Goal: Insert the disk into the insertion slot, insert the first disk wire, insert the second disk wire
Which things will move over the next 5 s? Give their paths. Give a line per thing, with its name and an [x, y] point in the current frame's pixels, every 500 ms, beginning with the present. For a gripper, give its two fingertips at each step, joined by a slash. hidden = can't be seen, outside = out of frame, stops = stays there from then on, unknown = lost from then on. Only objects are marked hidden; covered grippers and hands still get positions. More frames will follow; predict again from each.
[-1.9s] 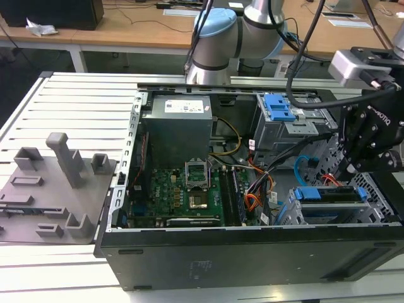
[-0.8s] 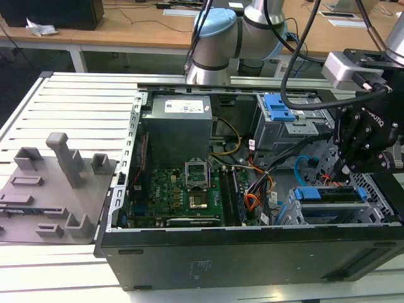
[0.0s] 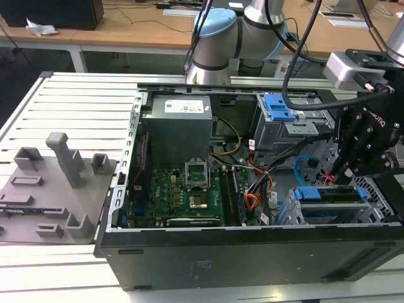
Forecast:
gripper: [337, 171]/[341, 178] [340, 168]/[344, 175] [344, 162]/[349, 169] [350, 154]/[354, 161] [349, 150]/[354, 157] [344, 142]/[348, 149] [339, 141]/[343, 148] [335, 142]/[339, 148] [333, 144]/[337, 150] [332, 145]/[336, 152] [324, 151]/[328, 158]

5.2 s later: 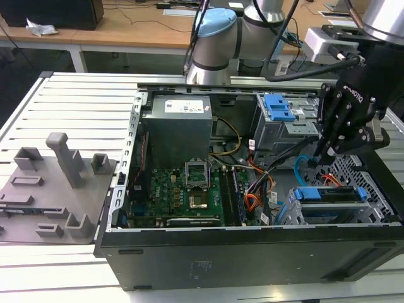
blue SATA data cable: [301, 168] [301, 168] [301, 168] [302, 168] [304, 168] [307, 168] [309, 167] [310, 168] stops
gripper: [321, 154]/[325, 160] [317, 156]/[320, 162] [313, 156]/[316, 163] [312, 157]/[315, 164] [313, 159]/[314, 162] [313, 159]/[314, 162] [322, 159]/[324, 162] [331, 159]/[333, 162] [330, 163]/[331, 165] [328, 165]/[330, 168] [328, 168]/[329, 171]

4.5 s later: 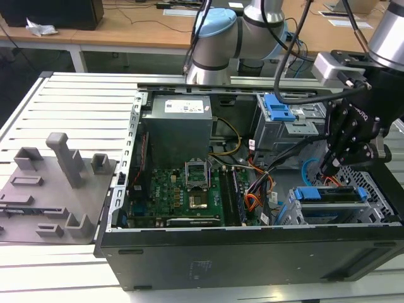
gripper: [328, 165]/[330, 168] [328, 168]/[329, 171] [328, 170]/[329, 172] [329, 173]/[330, 176] [329, 171]/[330, 174] [328, 174]/[330, 177] [330, 177]/[332, 180] stops

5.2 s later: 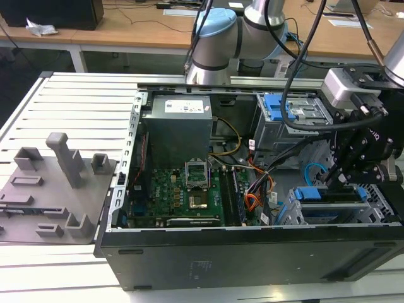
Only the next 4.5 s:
gripper: [333, 178]/[335, 181] [334, 180]/[335, 183] [334, 181]/[336, 184] [334, 180]/[336, 183] [333, 178]/[335, 181] [333, 180]/[334, 183] [332, 183]/[333, 186] [331, 183]/[333, 186] [334, 176]/[338, 183] [342, 169]/[342, 169]

